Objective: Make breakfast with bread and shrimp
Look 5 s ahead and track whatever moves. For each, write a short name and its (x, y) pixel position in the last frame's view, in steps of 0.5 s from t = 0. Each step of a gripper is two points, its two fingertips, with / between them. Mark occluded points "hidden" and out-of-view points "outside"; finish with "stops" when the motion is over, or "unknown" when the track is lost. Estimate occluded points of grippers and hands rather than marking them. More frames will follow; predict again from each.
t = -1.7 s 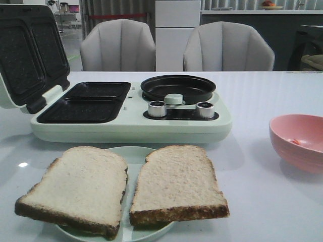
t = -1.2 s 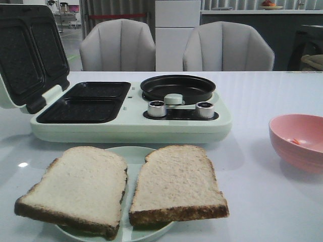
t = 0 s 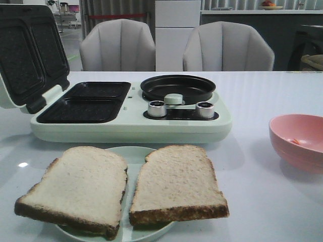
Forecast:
pale bread slice: (75, 191) (75, 191) (75, 191) (75, 191) (77, 187) (77, 166) (75, 63) (83, 11) (102, 43) (103, 64) (98, 74)
robot's left gripper: outside outside (27, 160)/(4, 233) (55, 186)/outside (60, 187)/(48, 225) (53, 156)/(49, 174) (20, 18)/(25, 39) outside/(58, 9) (92, 34)/(94, 43) (87, 67)/(87, 75) (87, 70)/(87, 78)

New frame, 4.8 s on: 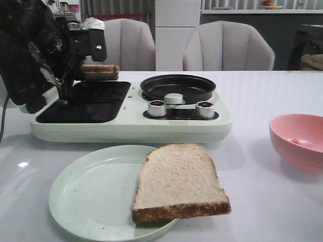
pale bread slice: (96, 73) (99, 77) (99, 81) (99, 83) stops
robot's left gripper: (83, 69)/(84, 76) (86, 75)/(86, 82) (83, 73)/(84, 91) (75, 51)/(80, 79) (44, 28)/(71, 60) outside outside outside outside outside outside
robot's right gripper: outside outside outside outside outside outside outside outside outside (263, 139)/(292, 159) (203, 156)/(226, 173)

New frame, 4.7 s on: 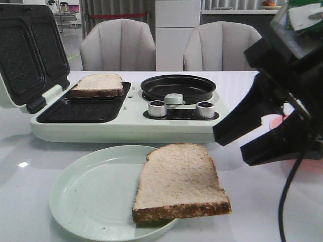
wheat bread slice: (180, 183) (180, 183) (179, 181) (181, 171) (183, 161) (176, 83) (102, 45) (80, 81) (83, 97) (85, 100) (86, 101)
robot's right gripper: (217, 136)/(241, 157) (203, 179)/(227, 196) (198, 181)/(222, 199) (184, 172)/(209, 193) (187, 176)/(199, 187) (186, 64)/(197, 76) (115, 5)/(127, 17) (82, 67)/(92, 76) (91, 83)/(109, 94) (135, 35)/(155, 40) outside/(247, 5)

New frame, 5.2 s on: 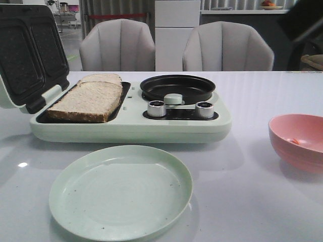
mint green sandwich maker lid: (29, 56) (29, 56) (29, 56) (29, 56) (29, 56) (32, 57) (72, 69) (85, 89) stops
robot's left gripper: outside outside outside outside outside outside (21, 29)/(26, 25) (52, 31)/(58, 28) outside outside outside
robot's right gripper: (289, 28)/(311, 30) outside outside outside outside outside outside outside outside outside outside

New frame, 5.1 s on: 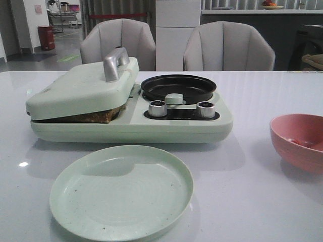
pink bowl: (305, 143) (304, 140) (283, 83) (232, 30) (202, 22) (192, 25) (188, 8) (205, 13) (226, 22) (247, 31) (268, 70)
shrimp: (301, 146) (302, 144) (279, 91) (227, 43) (199, 39) (191, 43) (176, 75) (169, 86) (164, 88) (159, 90) (158, 91)
robot's right gripper: outside outside outside outside (207, 0)/outside outside outside outside outside outside outside

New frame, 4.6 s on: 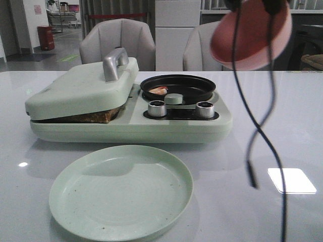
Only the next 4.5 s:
pink bowl: (251, 33) (273, 80) (295, 127) (300, 137) stops
robot's right gripper: (273, 7)/outside outside outside outside outside outside outside stops

